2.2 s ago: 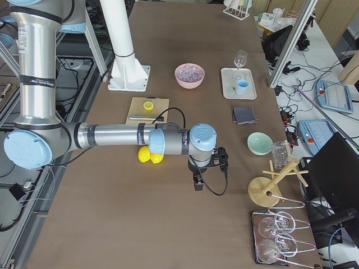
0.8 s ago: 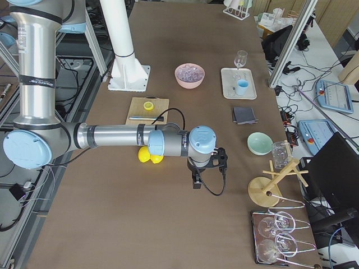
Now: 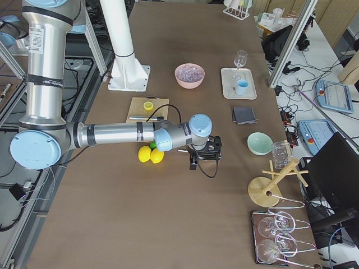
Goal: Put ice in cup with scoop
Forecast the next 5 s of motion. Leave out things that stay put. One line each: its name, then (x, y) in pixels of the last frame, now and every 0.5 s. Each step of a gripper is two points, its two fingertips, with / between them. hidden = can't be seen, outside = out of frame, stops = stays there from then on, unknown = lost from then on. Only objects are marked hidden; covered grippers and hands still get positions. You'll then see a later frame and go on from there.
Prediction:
metal scoop: (205, 152) (205, 152) (205, 152) (205, 152) (205, 152) (206, 145) (208, 132) (207, 116) (201, 94) (197, 79) (196, 78)
robot's left gripper: outside outside (213, 3)/(211, 8) (213, 19)/(207, 23) (206, 42)/(197, 45) (199, 56)/(189, 58) (197, 58)/(187, 60) (193, 60)/(182, 62) (190, 63)/(179, 65) (192, 65)/(181, 68) (192, 67)/(181, 70)
robot's right gripper: (193, 150)/(192, 167) (191, 141)/(190, 157) (186, 141)/(186, 155) (184, 144)/(184, 158) (183, 150)/(183, 157) (182, 148)/(182, 152) (185, 129)/(185, 132) (195, 114)/(198, 116) (202, 104)/(206, 104) (195, 94)/(199, 94) (189, 84)/(193, 84)

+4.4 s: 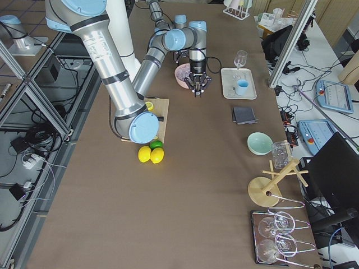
metal scoop: (197, 79) (196, 78) (196, 77) (195, 76) (194, 76) (192, 75) (189, 74) stops
robot's right gripper: (196, 97)/(200, 97) (192, 86)/(195, 86) (189, 82)/(193, 82) (195, 81)/(198, 81) (196, 81)/(199, 81) (192, 78)/(195, 79) (187, 79)/(191, 79) (188, 83)/(191, 83) (188, 85)/(191, 85) (187, 86)/(190, 86) (184, 87)/(187, 87)

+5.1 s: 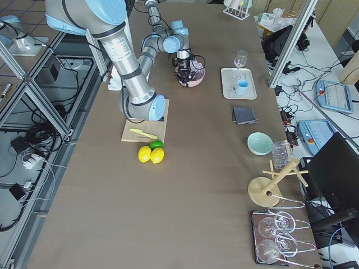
metal scoop: (190, 72) (190, 71) (191, 69) (194, 67) (197, 66) (201, 64) (209, 68) (219, 75) (226, 76) (229, 74) (232, 75)
robot's left gripper: (191, 70)/(179, 73) (191, 70)/(179, 73) (191, 70)/(179, 72) (191, 70)/(180, 72) (192, 68)/(181, 71) (198, 63)/(187, 66) (202, 57)/(192, 60) (208, 51)/(199, 54) (208, 48)/(199, 51) (208, 48)/(199, 51) (210, 45)/(202, 49)
robot's right gripper: (184, 87)/(187, 87) (183, 85)/(186, 86) (181, 86)/(184, 86) (183, 84)/(186, 84) (189, 86)/(192, 87) (194, 83)/(197, 84) (195, 88)/(198, 89) (199, 89)/(202, 90) (203, 85)/(205, 87) (208, 78)/(210, 81) (213, 77)/(215, 79)

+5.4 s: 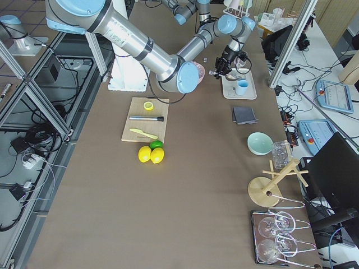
metal scoop: (233, 76) (233, 76) (232, 76) (235, 76) (238, 75) (239, 78) (237, 83) (235, 88) (232, 93) (224, 111) (217, 128)
robot's left gripper: (212, 44)/(203, 48) (212, 44)/(204, 48) (210, 45)/(202, 49) (207, 42)/(197, 45) (205, 35)/(194, 36) (201, 35)/(191, 33) (202, 35)/(192, 31) (202, 34)/(193, 31) (202, 32)/(195, 30) (208, 27)/(197, 26) (211, 15)/(201, 18)
robot's right gripper: (216, 77)/(217, 79) (215, 76)/(217, 77) (215, 73)/(217, 75) (217, 73)/(219, 75) (222, 73)/(224, 75) (219, 83)/(220, 86) (218, 86)/(219, 89) (213, 93)/(214, 96) (207, 98)/(208, 101) (197, 113)/(198, 116) (188, 136)/(188, 139)

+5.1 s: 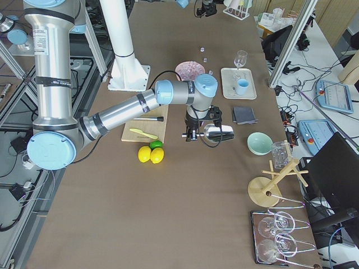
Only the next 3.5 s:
metal scoop: (215, 133) (213, 148) (210, 163) (208, 177) stops
robot's left gripper: (211, 10)/(201, 15) outside/(201, 1) outside outside outside stops
robot's right gripper: (187, 140)/(187, 144) (193, 157)/(193, 161) (187, 165)/(187, 168) (182, 176)/(182, 180) (183, 177)/(183, 181) (188, 167)/(189, 180) (201, 153)/(204, 169) (194, 160)/(196, 180)

